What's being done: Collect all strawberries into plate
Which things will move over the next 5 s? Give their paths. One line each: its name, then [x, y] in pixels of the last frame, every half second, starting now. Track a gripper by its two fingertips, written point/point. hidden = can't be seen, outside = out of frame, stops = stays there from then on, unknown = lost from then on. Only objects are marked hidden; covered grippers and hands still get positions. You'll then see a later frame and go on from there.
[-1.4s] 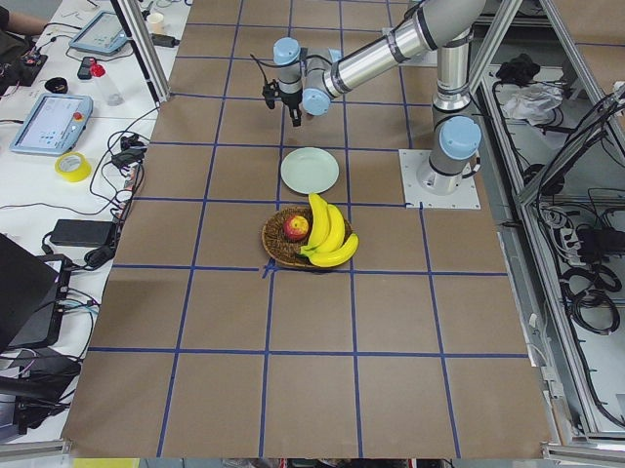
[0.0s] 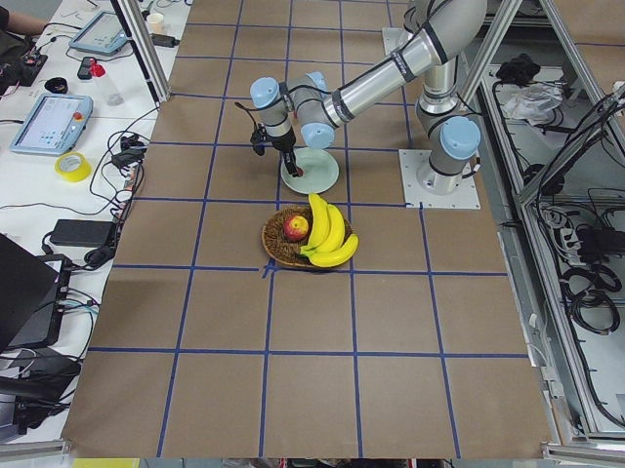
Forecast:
red strawberry: hidden hidden [297, 118] [297, 118] [297, 118] [296, 116] [292, 120] [284, 132] [294, 147] [310, 162] [325, 178]
robot's left gripper: [296, 175]/[293, 160] [284, 154]/[278, 134] [283, 124]/[273, 105] [292, 119]/[282, 102] [298, 122]/[290, 109] [298, 120]/[294, 114] [289, 117]/[286, 111] [281, 136]/[279, 130] [294, 164]/[292, 157] [301, 168]/[296, 151] [296, 138]/[288, 120]

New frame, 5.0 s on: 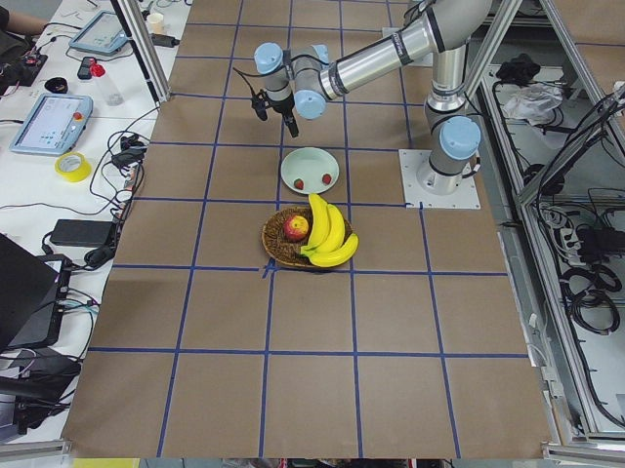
red strawberry: hidden [310, 111] [309, 110] [308, 108] [306, 107] [294, 120] [288, 134] [289, 149] [290, 163] stops
robot's left gripper: [296, 136]/[287, 118] [300, 110]/[290, 92] [308, 115]/[299, 99] [311, 115]/[305, 105] [305, 110]/[302, 105] [285, 118]/[283, 113] [295, 149]/[293, 143] [302, 163]/[299, 153] [284, 137]/[280, 119] [291, 93]/[289, 75] [308, 80]/[307, 61]

